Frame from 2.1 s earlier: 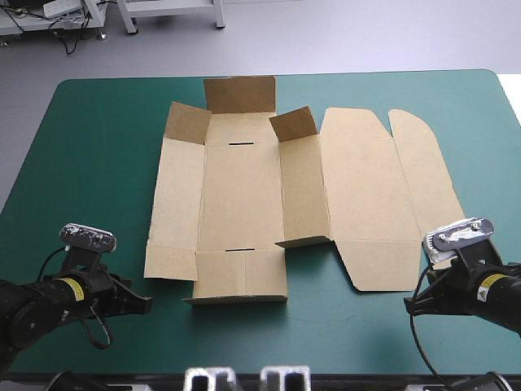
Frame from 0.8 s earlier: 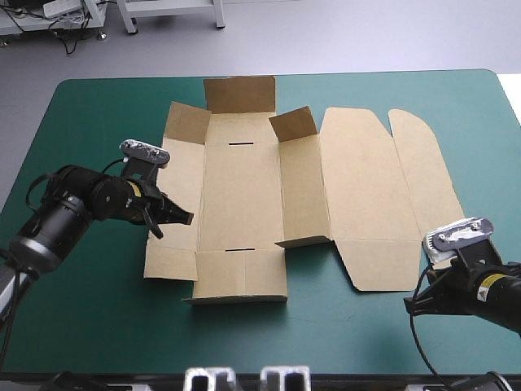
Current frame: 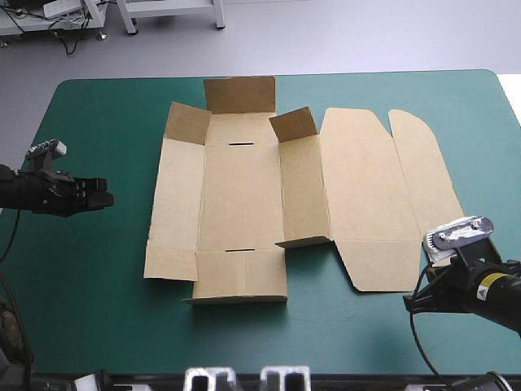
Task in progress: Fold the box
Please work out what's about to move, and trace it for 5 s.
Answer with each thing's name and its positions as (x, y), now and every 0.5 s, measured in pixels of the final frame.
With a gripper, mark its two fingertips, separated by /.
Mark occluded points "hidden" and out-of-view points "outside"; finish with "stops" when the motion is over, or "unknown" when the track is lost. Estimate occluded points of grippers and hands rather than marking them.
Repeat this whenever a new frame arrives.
brown cardboard box: (298, 194) (298, 194) (298, 194) (301, 202) (305, 215) (309, 228) (300, 242) (289, 251) (285, 250) (279, 250) (277, 250)
left gripper: (113, 199)/(106, 186) (153, 205)/(134, 213) (172, 211)/(163, 217) (186, 199)/(183, 201) (200, 174)/(196, 173) (214, 150)/(210, 144) (226, 144)/(224, 138) (232, 150)/(231, 144) (229, 154)/(228, 148) (227, 157)/(226, 151) (226, 158)/(225, 152)
right gripper: (429, 275)/(436, 274) (428, 274)/(435, 272) (427, 273)/(438, 270) (424, 266)/(441, 264) (422, 257)/(444, 254) (419, 247)/(447, 245) (427, 210)/(457, 206) (421, 157)/(452, 150) (391, 103)/(421, 98) (367, 97)/(395, 94) (352, 109)/(380, 107)

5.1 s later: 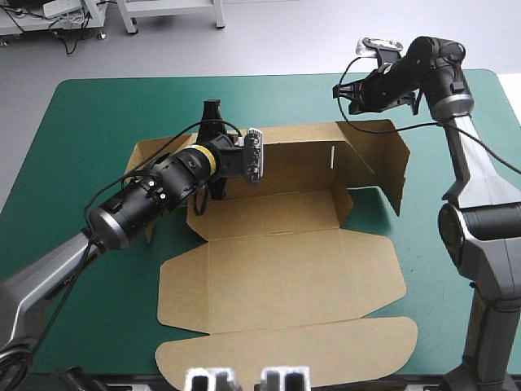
brown cardboard box: (277, 250) (274, 253) (273, 255) (273, 255) (275, 255) (276, 254) (277, 254) (281, 256) (283, 257) (285, 260) (290, 263)
left gripper: (226, 158)/(225, 152) (226, 159)/(225, 153) (228, 160)/(227, 154) (229, 160)/(228, 155) (231, 159)/(230, 153) (233, 157)/(232, 151) (235, 159)/(234, 146) (241, 176)/(238, 124) (241, 187)/(231, 127) (181, 165)/(158, 125) (88, 129)/(53, 121)
right gripper: (351, 111)/(379, 108) (352, 144)/(376, 144) (344, 193)/(355, 182) (346, 221)/(349, 193) (343, 216)/(346, 192) (338, 203)/(342, 189) (335, 193)/(339, 186) (335, 192)/(339, 186) (335, 192)/(340, 185) (338, 189)/(343, 183) (347, 185)/(352, 180)

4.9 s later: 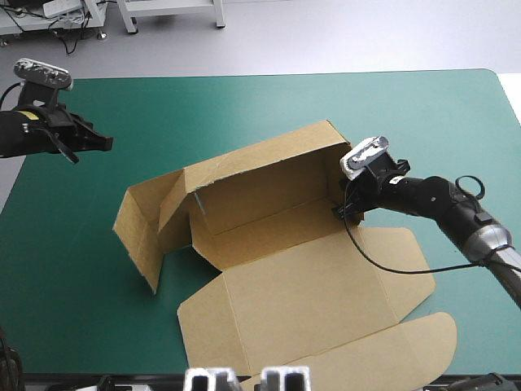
brown cardboard box: (288, 264) (301, 261) (311, 263) (311, 260) (304, 259) (305, 259) (323, 265) (328, 211) (321, 206) (334, 211) (327, 215)
left gripper: (93, 127)/(57, 118) (76, 144)/(44, 140) (94, 184)/(63, 179) (97, 194)/(65, 189) (95, 192)/(64, 187) (98, 192)/(66, 187) (99, 188)/(68, 183) (104, 166)/(90, 161) (160, 142)/(156, 138) (210, 155)/(208, 150) (224, 151)/(219, 151)
right gripper: (342, 187)/(348, 181) (363, 181)/(369, 176) (359, 180)/(366, 177) (352, 175)/(362, 171) (352, 161)/(381, 152) (342, 177)/(366, 173) (359, 172)/(366, 169) (409, 122)/(417, 120) (403, 116)/(411, 114) (407, 120)/(415, 119) (393, 121)/(401, 120)

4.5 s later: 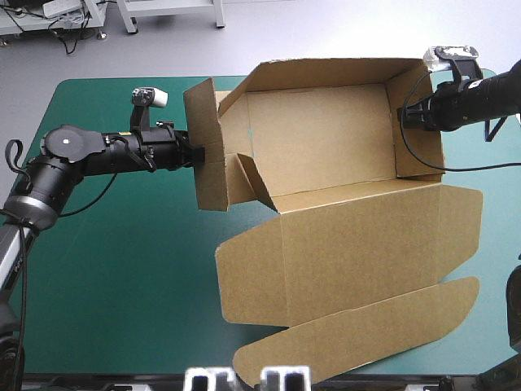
brown cardboard box: (335, 212) (326, 216) (316, 219) (310, 222) (307, 227) (300, 244) (290, 259) (286, 266) (288, 266) stops
left gripper: (215, 156)/(213, 152) (225, 150)/(220, 151) (234, 145)/(226, 150) (239, 142)/(226, 150) (234, 149)/(220, 153) (228, 164)/(221, 163) (227, 174)/(220, 173) (223, 173)/(213, 171) (223, 157)/(204, 153) (223, 141)/(195, 135) (201, 164)/(170, 157)
right gripper: (407, 121)/(415, 119) (392, 121)/(400, 120) (377, 122)/(384, 121) (367, 124)/(374, 122) (367, 133)/(374, 132) (363, 157)/(370, 156) (352, 174)/(359, 172) (346, 176)/(356, 174) (344, 168)/(363, 163) (342, 160)/(369, 153) (339, 161)/(366, 155)

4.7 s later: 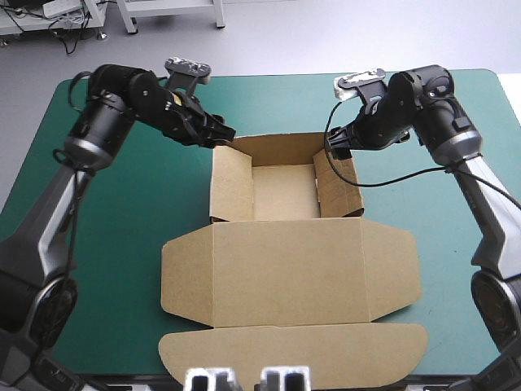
brown cardboard box: (291, 266) (291, 266) (291, 266) (300, 266) (342, 256) (407, 211) (447, 208) (455, 203) stops
left gripper: (223, 135)/(191, 128) (187, 182)/(156, 175) (151, 229)/(121, 222) (123, 266)/(95, 257) (125, 266)/(97, 257) (125, 266)/(97, 257) (126, 265)/(97, 257) (127, 261)/(98, 253) (130, 255)/(101, 247) (136, 254)/(107, 246) (142, 257)/(114, 249)
right gripper: (341, 156)/(372, 149) (337, 164)/(363, 158) (333, 172)/(353, 167) (334, 177)/(348, 174) (374, 165)/(381, 163) (458, 129)/(465, 129) outside outside outside outside (395, 189)/(423, 179)

